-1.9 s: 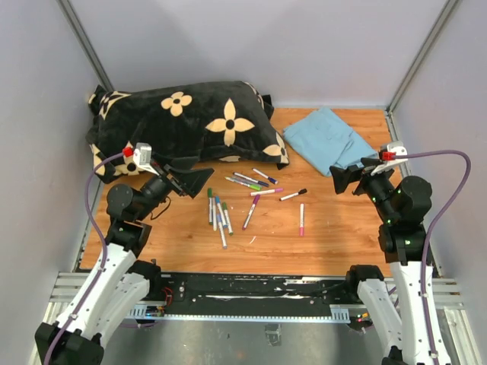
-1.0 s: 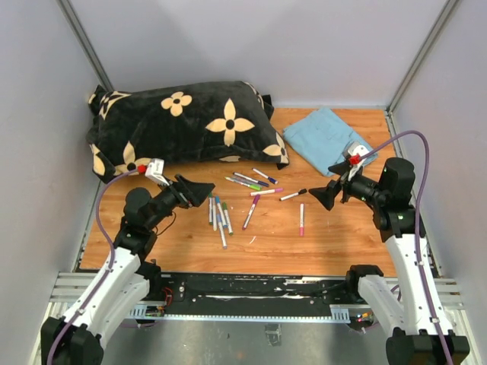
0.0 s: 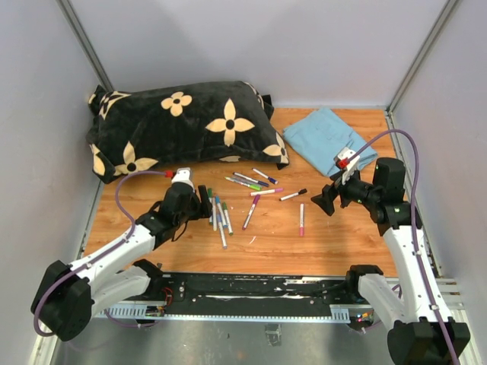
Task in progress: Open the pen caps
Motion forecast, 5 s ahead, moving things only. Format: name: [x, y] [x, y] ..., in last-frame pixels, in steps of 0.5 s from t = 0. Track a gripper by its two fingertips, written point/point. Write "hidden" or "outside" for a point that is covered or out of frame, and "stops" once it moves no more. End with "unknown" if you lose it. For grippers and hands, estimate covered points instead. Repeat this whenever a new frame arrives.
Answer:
robot's left gripper: [192, 206]/[211, 205] [192, 207]/[211, 206] [192, 206]/[211, 206] [197, 206]/[208, 206] [202, 206]/[211, 206] [204, 208]/[211, 208] [207, 207]/[209, 208] [206, 208]/[210, 208] [207, 207]/[209, 208] [207, 208]/[208, 208] [206, 202]/[208, 202]
robot's right gripper: [312, 198]/[330, 178] [312, 199]/[329, 179] [312, 199]/[329, 179] [312, 199]/[329, 179] [312, 199]/[329, 179] [312, 199]/[329, 179] [309, 201]/[325, 180] [306, 203]/[321, 182] [305, 203]/[320, 182] [299, 207]/[311, 186] [292, 209]/[303, 189]

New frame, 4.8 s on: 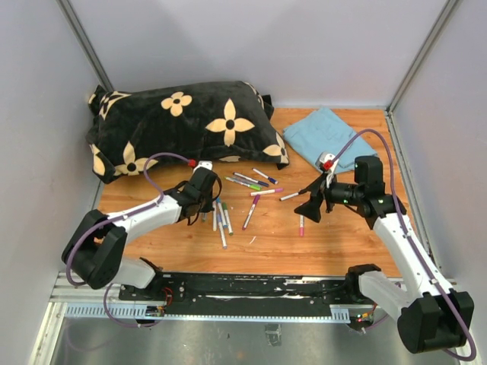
white marker body with green end: [205, 205] [231, 201] [256, 196] [265, 193] [269, 190] [274, 193] [278, 197] [278, 199] stops
green marker cap: hidden hidden [264, 175] [266, 173] [269, 170] [272, 174] [274, 181] [273, 182] [271, 182] [271, 184] [251, 163]
robot's left gripper: [206, 204]/[208, 204] [226, 194]/[227, 194] [257, 196]/[258, 195] [268, 188]/[269, 188] [272, 188]/[272, 188] [250, 183]/[261, 189] [253, 176]/[261, 189] [267, 183]/[274, 190] [276, 186]/[276, 186] [276, 187]/[276, 188] [270, 181]/[271, 182]
robot's right gripper: [295, 210]/[305, 189] [275, 213]/[283, 196] [269, 200]/[277, 189] [265, 203]/[270, 197] [267, 202]/[267, 201] [273, 198]/[273, 197] [279, 211]/[279, 209] [279, 214]/[279, 212] [277, 217]/[277, 215] [275, 220]/[274, 202] [272, 208]/[272, 206]

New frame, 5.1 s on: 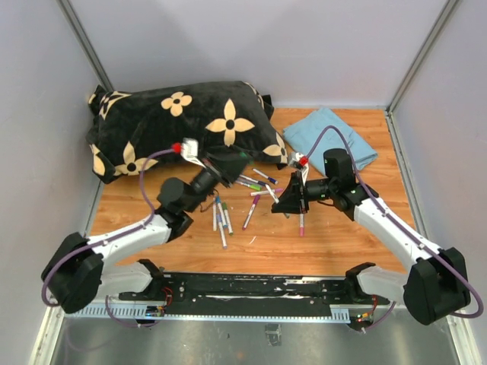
white marker body with green end: [277, 202] [284, 197] [305, 189] [314, 192] [351, 192] [358, 220] [335, 235] [311, 239] [304, 240] stops
green marker cap: [245, 157] [224, 148] [221, 176] hidden hidden hidden hidden [336, 192] stops
robot's left gripper: [250, 156]/[251, 157] [227, 149]/[228, 149] [220, 179]/[221, 178] [213, 186]/[214, 186] [262, 184]/[264, 183] [329, 188]/[331, 188] [333, 193]/[335, 192] [327, 191]/[335, 189] [318, 182]/[330, 181] [281, 219]/[292, 223] [295, 242]/[306, 247]
robot's right gripper: [271, 209]/[271, 208] [281, 202]/[281, 200] [309, 197]/[311, 195] [315, 201]/[317, 198] [341, 196]/[344, 194] [367, 219]/[371, 219] [356, 234]/[360, 233] [348, 225]/[354, 221] [343, 226]/[350, 220] [335, 228]/[343, 219] [334, 228]/[342, 220]

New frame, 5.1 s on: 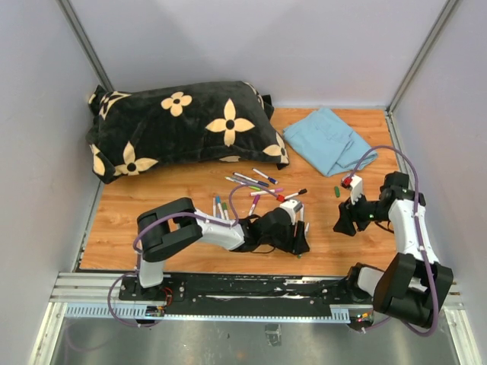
white marker body with green end: [304, 240] [316, 242] [328, 242] [338, 243] [347, 240] [349, 230] [344, 222] stops
robot's left gripper: [298, 244]/[309, 249] [314, 242]/[325, 246] [305, 237]/[315, 243] [280, 223]/[291, 229] [270, 222]/[282, 228] [268, 221]/[279, 228] [265, 221]/[277, 228] [265, 222]/[277, 229] stops
robot's right gripper: [334, 229]/[342, 220] [334, 229]/[342, 221] [332, 233]/[340, 226] [332, 237]/[338, 231] [344, 234]/[345, 233] [347, 226]/[349, 225] [338, 217]/[340, 217] [338, 217]/[342, 217] [336, 217]/[347, 216] [336, 215]/[348, 213] [335, 203]/[347, 199]

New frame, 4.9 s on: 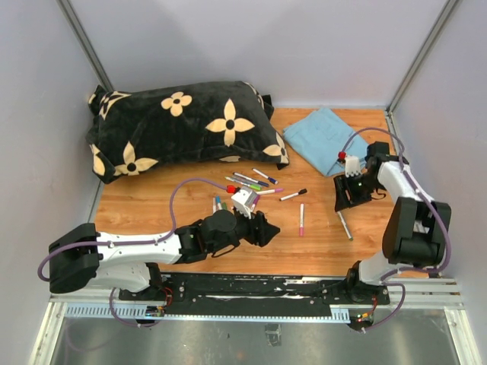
white marker body with pink tip: [301, 217] [301, 217] hidden hidden hidden hidden [278, 228] [281, 234] [283, 239] [285, 237] [291, 226]
pink marker cap: [301, 232] [301, 232] hidden hidden hidden hidden hidden hidden hidden hidden [276, 228]
robot's left gripper: [267, 221]/[280, 228] [271, 225]/[285, 233] [292, 225]/[310, 231] [296, 227]/[305, 231] [297, 229]/[298, 229] [270, 232]/[272, 233] [267, 237]/[268, 238] [271, 244]/[272, 246] [276, 243]/[277, 244] [267, 237]/[275, 245] [243, 226]/[253, 241]
robot's right gripper: [336, 210]/[348, 207] [326, 192]/[342, 176] [323, 200]/[341, 183] [327, 197]/[347, 183] [328, 196]/[348, 183] [317, 211]/[330, 187] [297, 241]/[291, 215] [295, 235]/[289, 219] [292, 234]/[289, 228] [294, 234]/[292, 231] [298, 225]/[297, 221]

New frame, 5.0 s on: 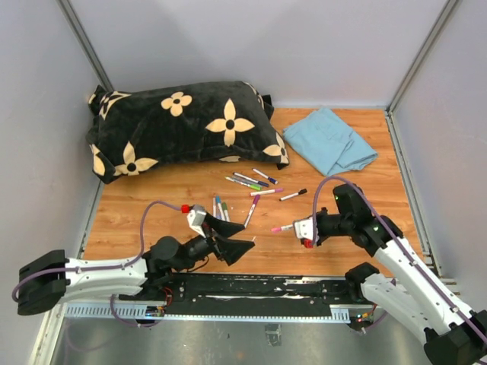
white marker body with pink tip: [291, 227] [293, 203] [292, 202] [290, 203] [289, 204] [289, 205] [289, 207] [289, 209] [289, 211] [293, 216] [303, 211]
pink marker cap: [276, 230] [279, 200] [278, 197] [277, 196] [275, 197] [275, 198] hidden hidden hidden [231, 177] [221, 187]
robot's left gripper: [245, 226]/[254, 241] [237, 212]/[242, 227] [249, 214]/[257, 227] [255, 208]/[265, 219] [264, 198]/[277, 204] [273, 194]/[279, 196] [277, 194]/[278, 194] [282, 201]/[283, 201] [284, 201]/[285, 202] [235, 169]/[236, 169] [214, 181]/[215, 181]
robot's right gripper: [298, 226]/[297, 222] [298, 208]/[299, 204] [298, 210]/[299, 206] [295, 211]/[296, 208] [293, 211]/[294, 208] [293, 212]/[294, 209] [292, 214]/[293, 211] [290, 222]/[294, 205] [289, 220]/[290, 217] [289, 221]/[289, 219] [298, 216]/[298, 213]

